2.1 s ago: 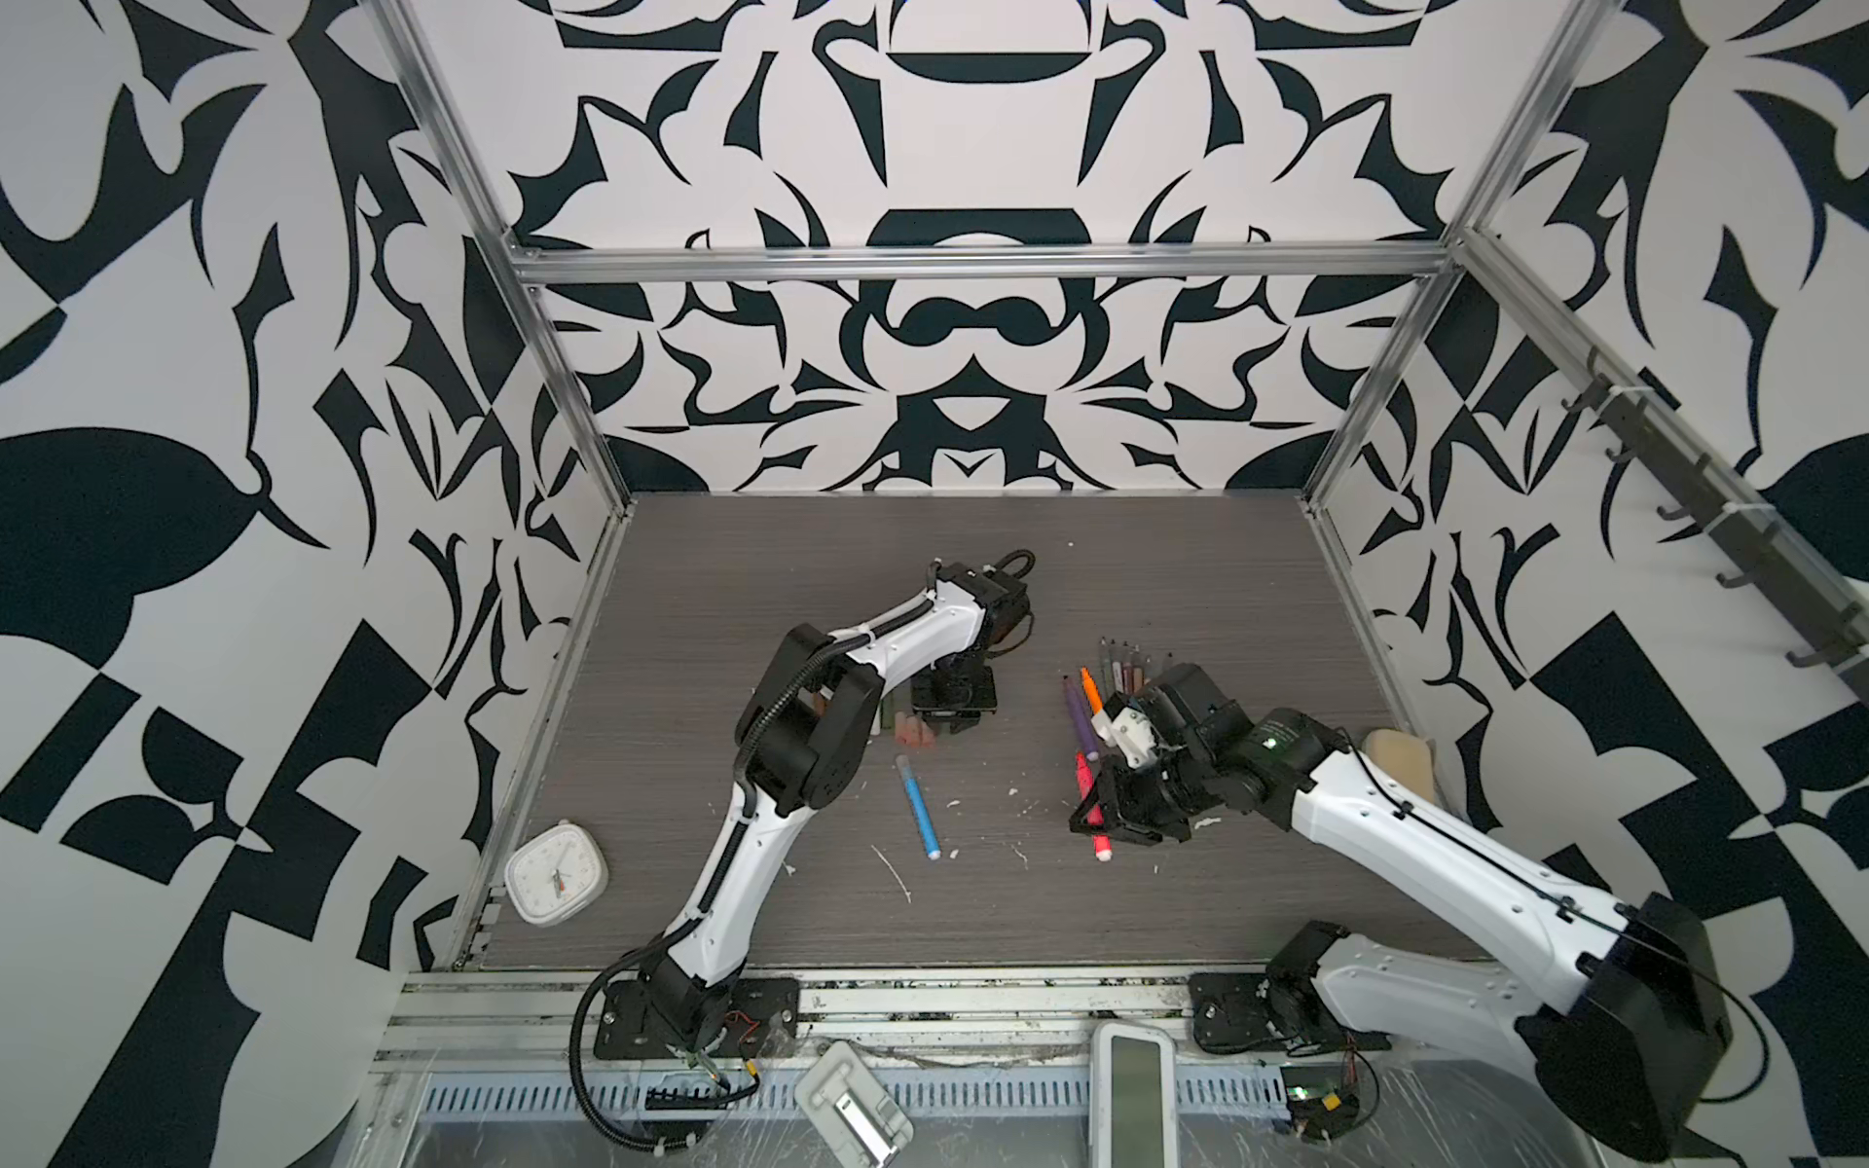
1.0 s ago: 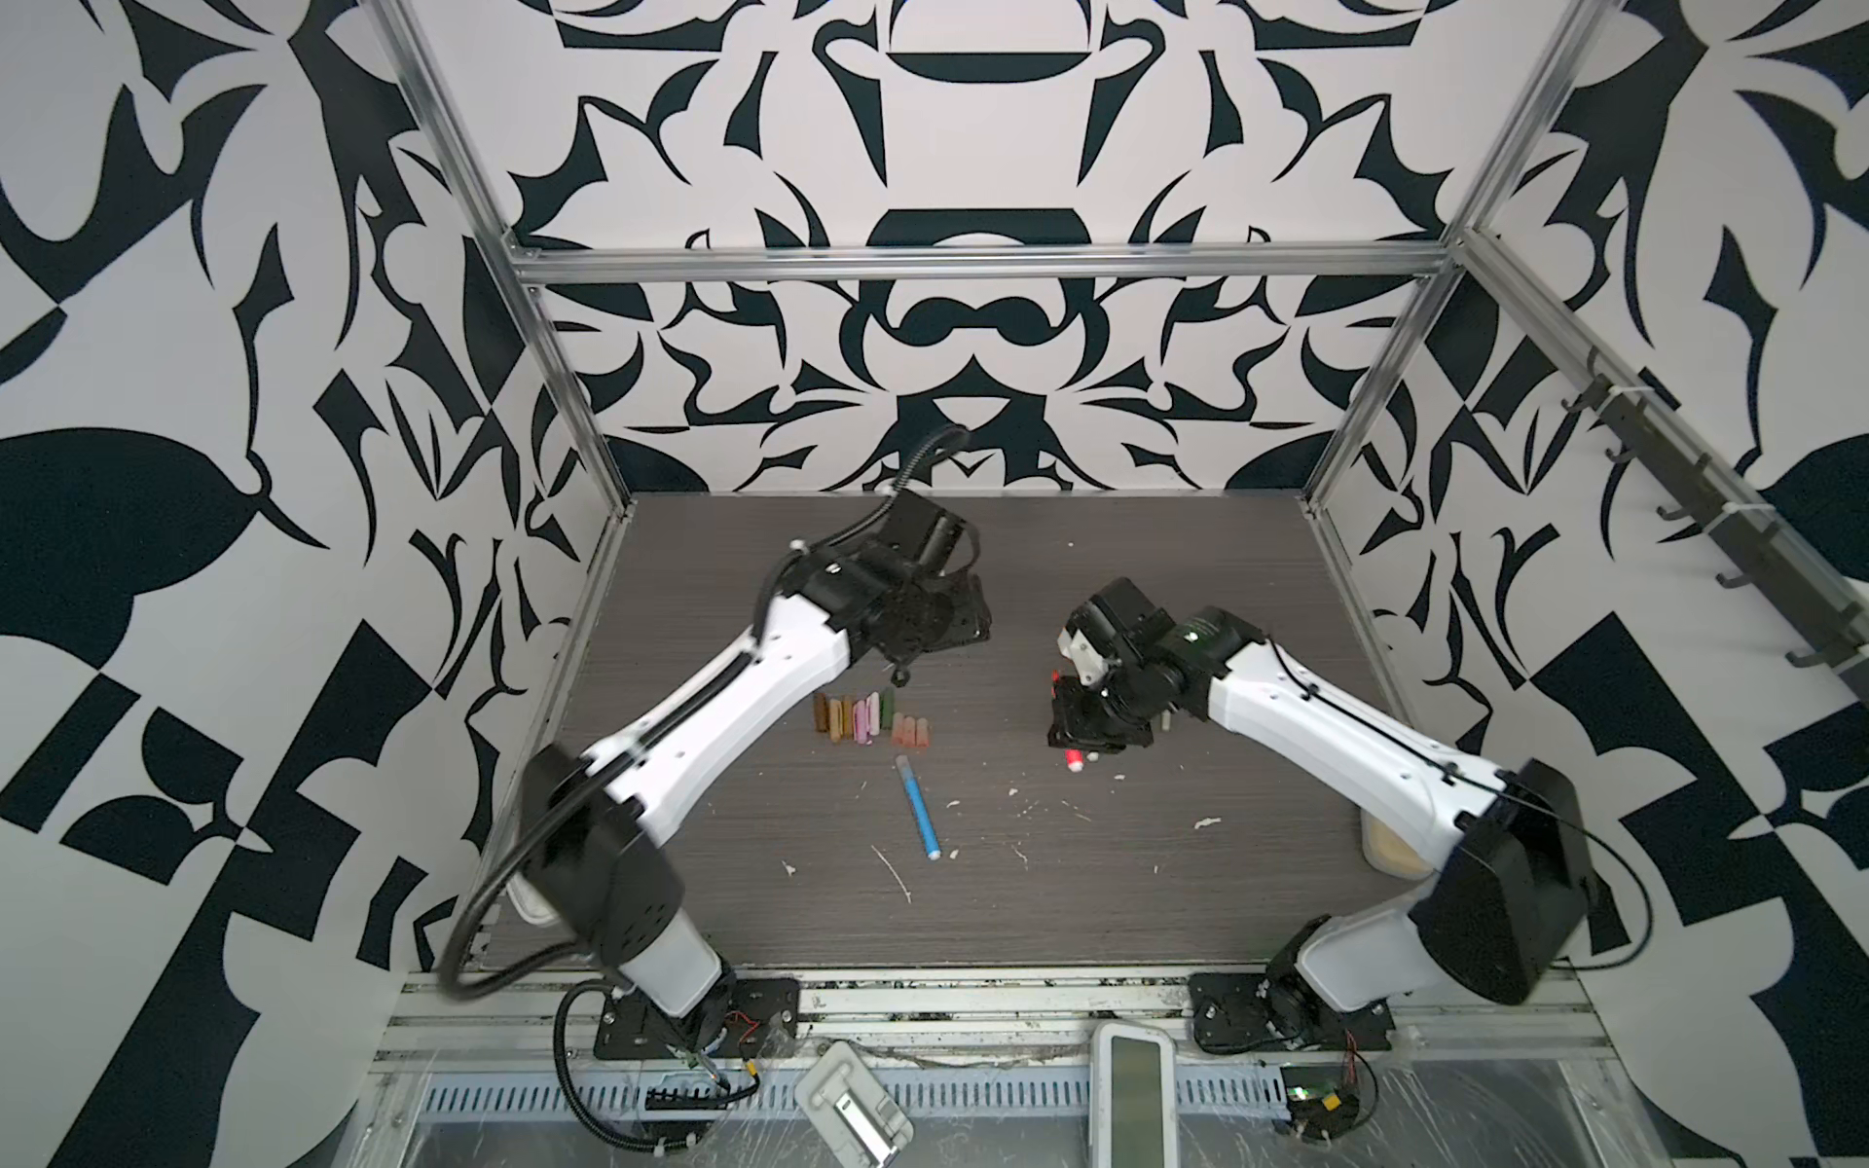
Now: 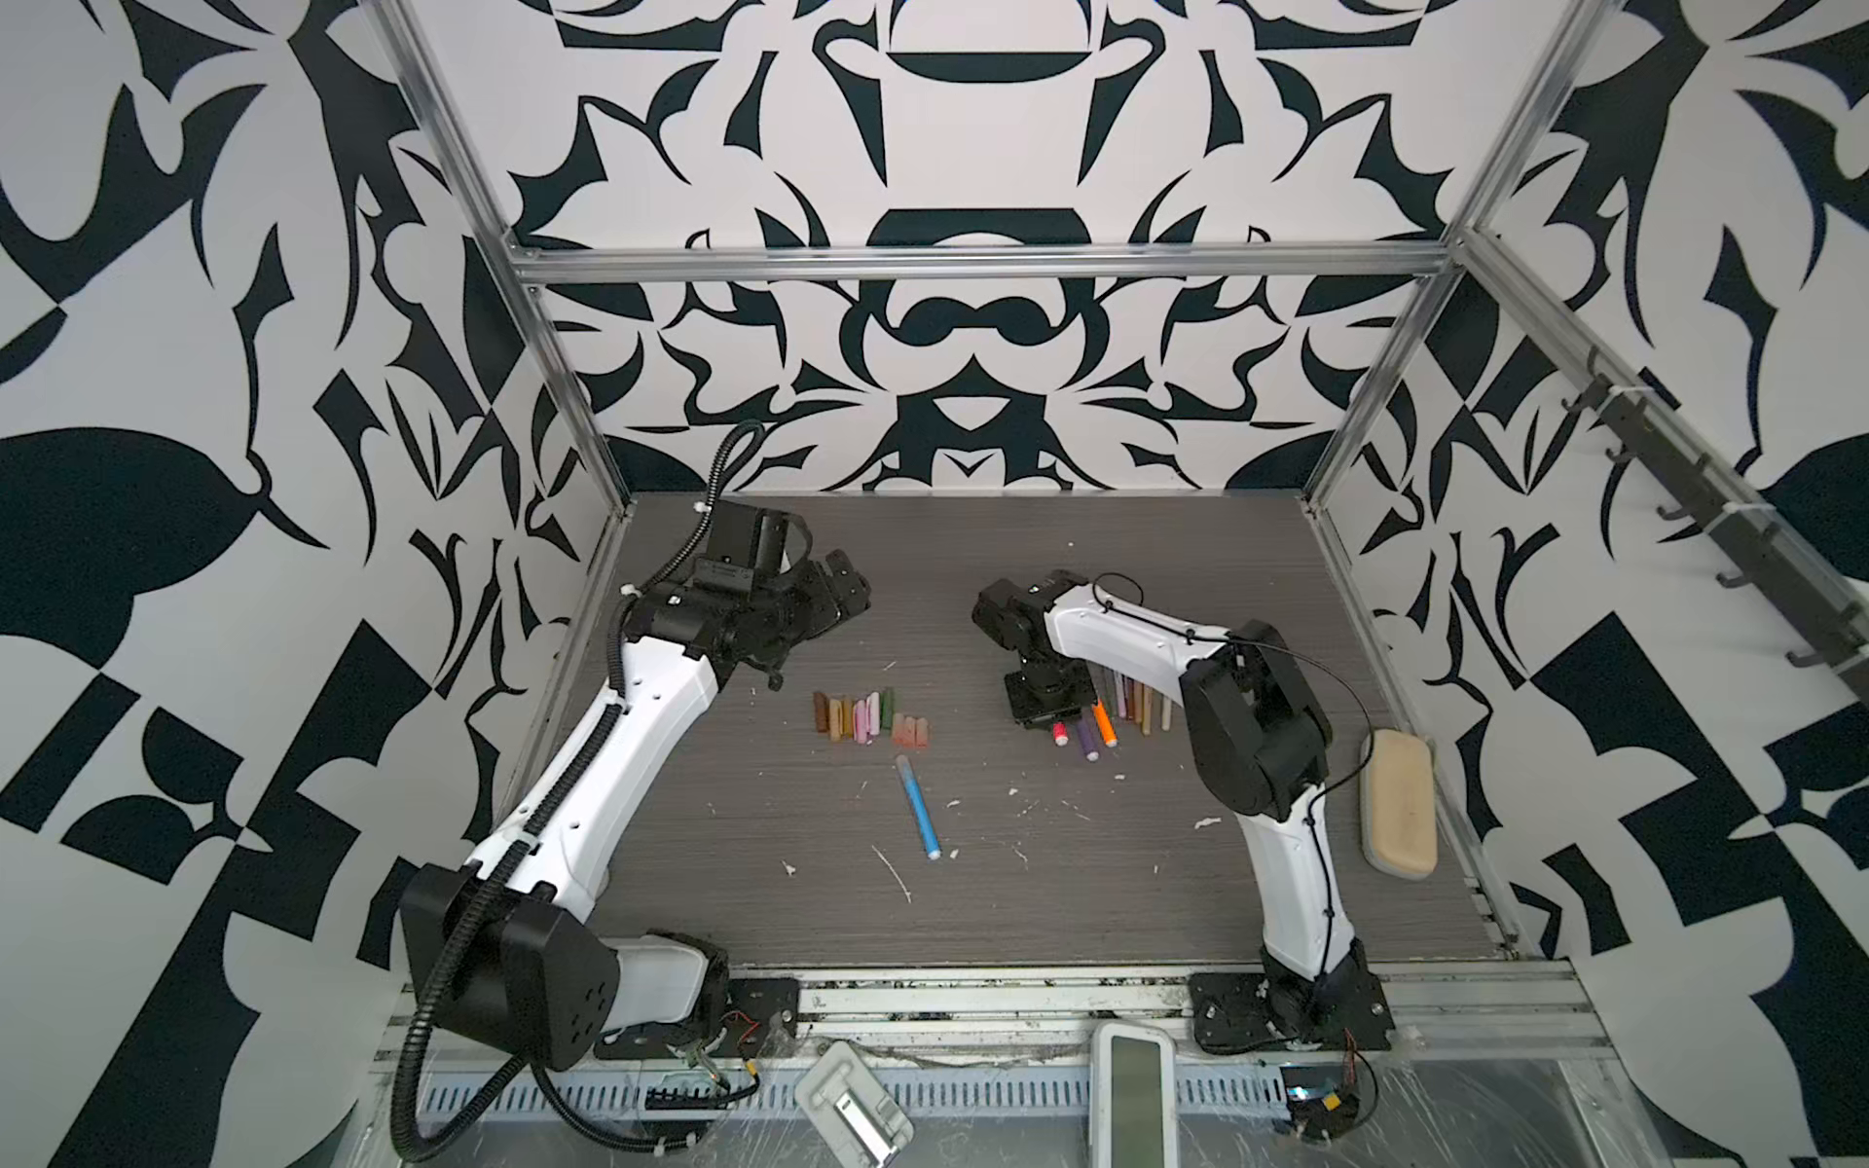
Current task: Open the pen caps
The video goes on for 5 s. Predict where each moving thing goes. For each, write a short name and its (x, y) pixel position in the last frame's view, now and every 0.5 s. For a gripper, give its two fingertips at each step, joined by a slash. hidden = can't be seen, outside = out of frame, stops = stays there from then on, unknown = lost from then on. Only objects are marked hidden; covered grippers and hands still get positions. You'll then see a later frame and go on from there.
blue marker: (920, 809) (920, 809) (920, 809) (920, 809) (922, 814) (930, 834) (1022, 788) (1059, 762) (1043, 742) (1051, 730) (1057, 724)
translucent bluish pen cap: (902, 765) (902, 765) (902, 765) (902, 765) hidden hidden (1069, 710) (1050, 713) (1031, 692) (1043, 680) (1048, 675)
robot's left gripper: (803, 626)/(868, 587) (803, 630)/(867, 589) (817, 631)/(878, 587) (839, 637)/(891, 586) (830, 639)/(885, 589) (836, 659)/(891, 610) (897, 661)/(956, 620) (964, 665)/(1025, 631) (1010, 682)/(1048, 660) (1044, 679)/(1063, 668) (1058, 675)/(1066, 671)
robot's right gripper: (1050, 726)/(1058, 725) (1052, 731)/(1067, 727) (1052, 730)/(1066, 725) (958, 834)/(978, 829) (909, 830)/(929, 824) (927, 856)/(929, 855) (1025, 808)/(1031, 806) (1056, 803)/(1061, 803) (1044, 774)/(1049, 775) (1051, 761)/(1056, 762) (1056, 755)/(1064, 756)

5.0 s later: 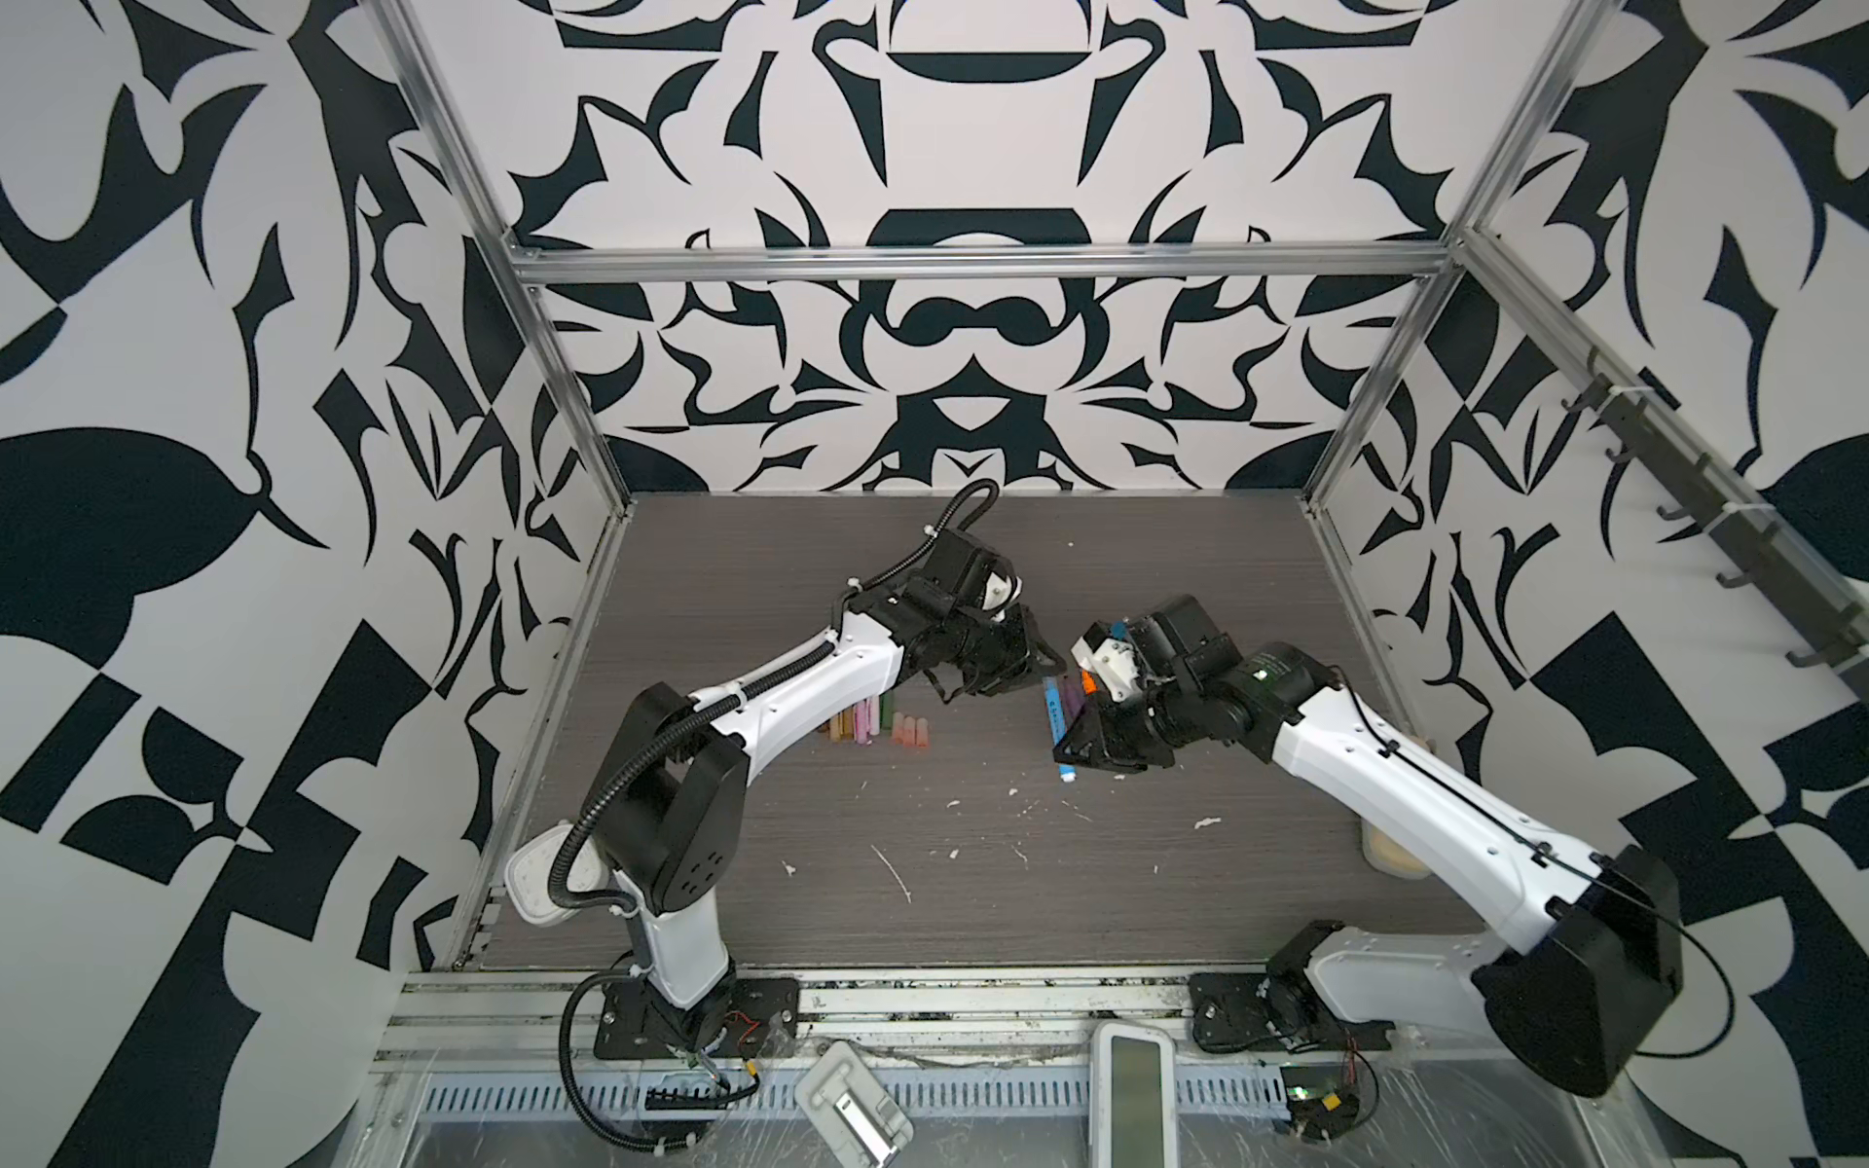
blue marker: (1057, 724) (1065, 719) (1085, 789) (1092, 792) stops
translucent bluish pen cap: (1048, 675) (1054, 666) (932, 527) (961, 670) (946, 728) (945, 731) stops
robot's left gripper: (1058, 675)/(1066, 671) (1064, 664)/(1072, 659) (924, 495)/(931, 490) (969, 684)/(979, 684) (941, 728)/(950, 729) (938, 730)/(948, 733) (929, 722)/(951, 728) (951, 724)/(952, 724) (944, 745)/(950, 747) stops
robot's right gripper: (1056, 755)/(1064, 756) (1047, 749)/(1054, 750) (1063, 831)/(1071, 831) (1074, 822)/(1081, 823) stops

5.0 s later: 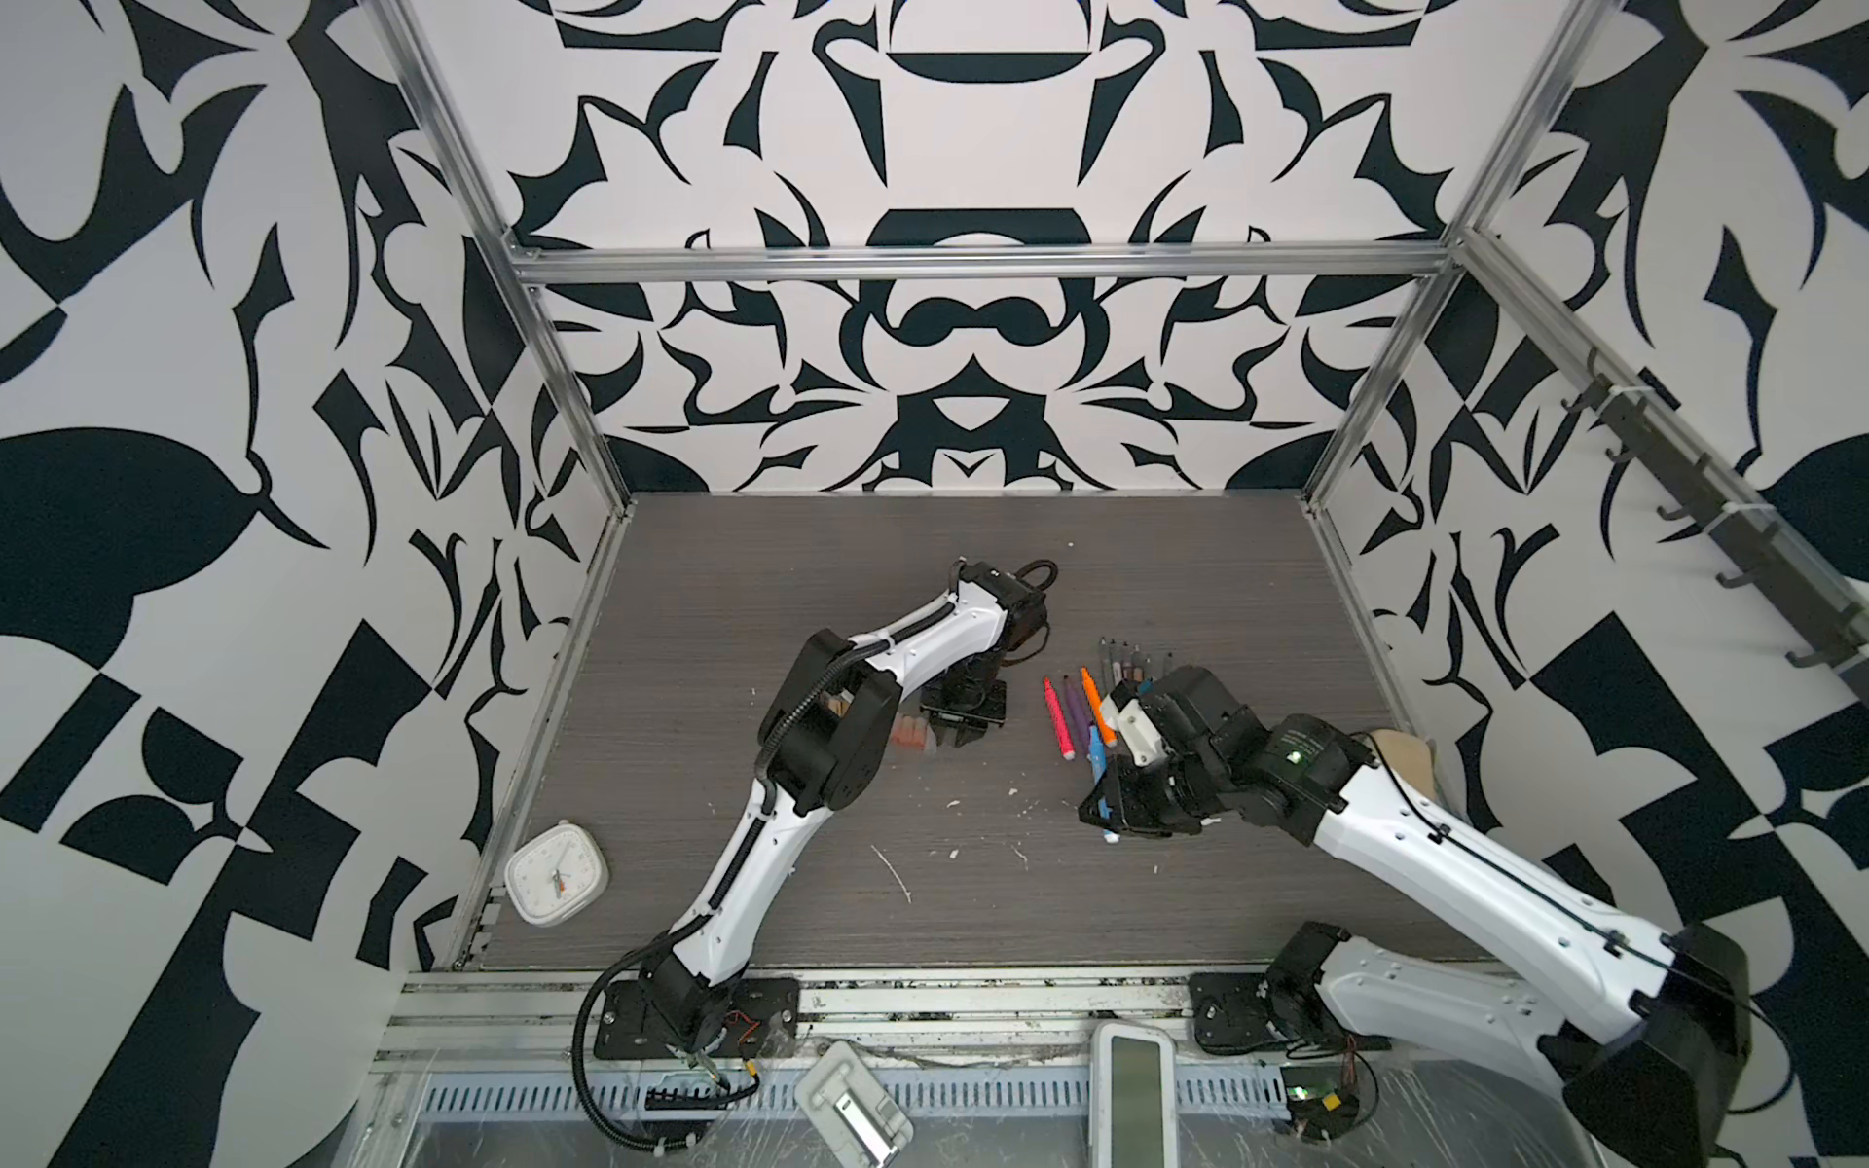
blue marker: (1101, 783) (1101, 783) (1028, 707) (1041, 706) (1046, 718) (1051, 718) (1067, 714) stops
robot's left gripper: (940, 742)/(957, 745) (974, 680)/(998, 679) (897, 642)/(922, 635) (853, 631)/(876, 621) (859, 635)/(882, 625) (848, 656)/(872, 646) (846, 657)/(870, 646) (847, 656)/(870, 646) (847, 654)/(871, 643) (781, 637)/(835, 597) (641, 710)/(689, 647)
robot's right gripper: (1081, 815)/(1089, 816) (1087, 814)/(1096, 814) (1022, 736)/(1030, 734) (1039, 736)/(1057, 731) (1013, 726)/(1018, 726) (1016, 734)/(1031, 733) (1028, 730)/(1053, 728) (1038, 727)/(1070, 724) (1041, 726)/(1072, 723) (1036, 671)/(1069, 669) (1152, 655)/(1221, 649)

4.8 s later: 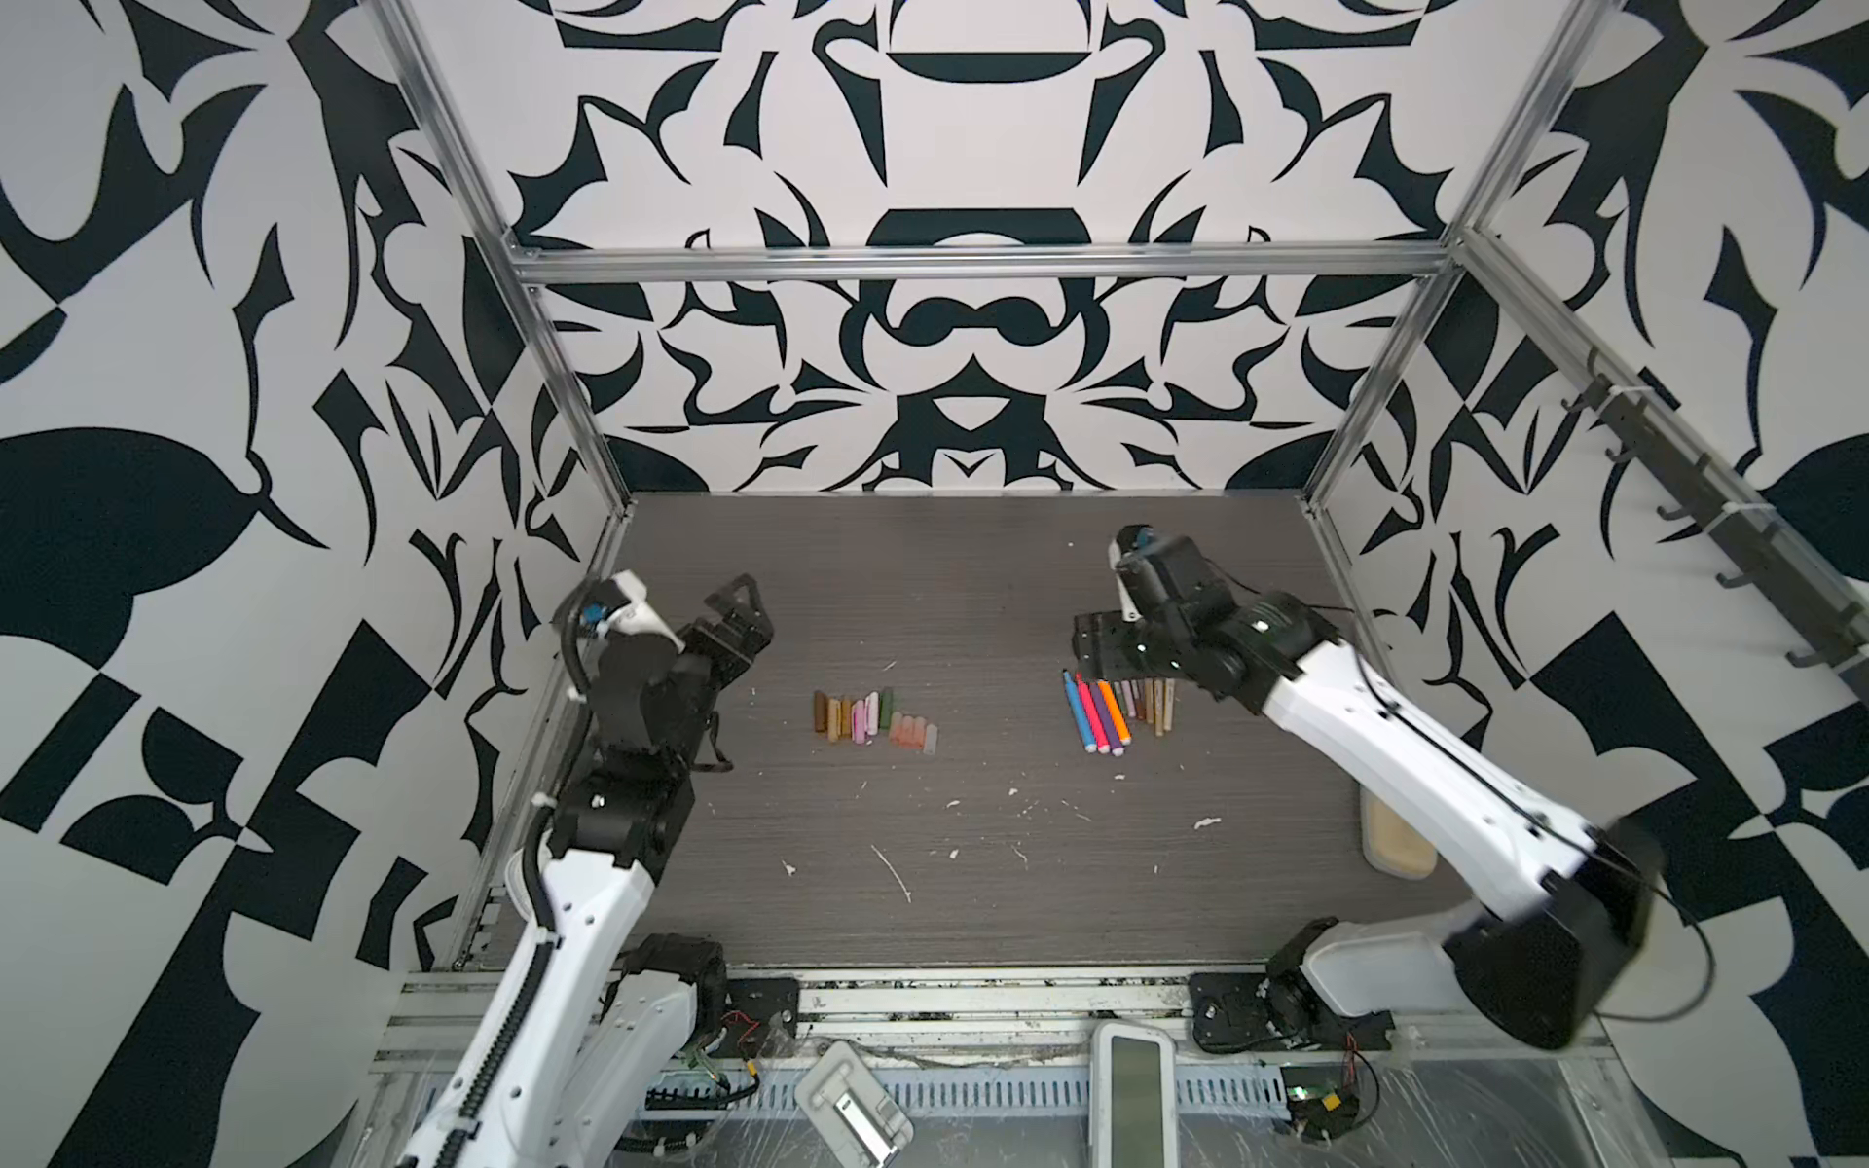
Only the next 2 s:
robot's left gripper: (699, 627)/(753, 580) (629, 711)/(696, 658) (638, 738)/(715, 704) (623, 714)/(698, 684) (629, 673)/(705, 651)
robot's right gripper: (1075, 643)/(1143, 637) (1222, 704)/(1290, 700) (1240, 710)/(1336, 700) (1191, 731)/(1269, 723) (1182, 684)/(1254, 685)

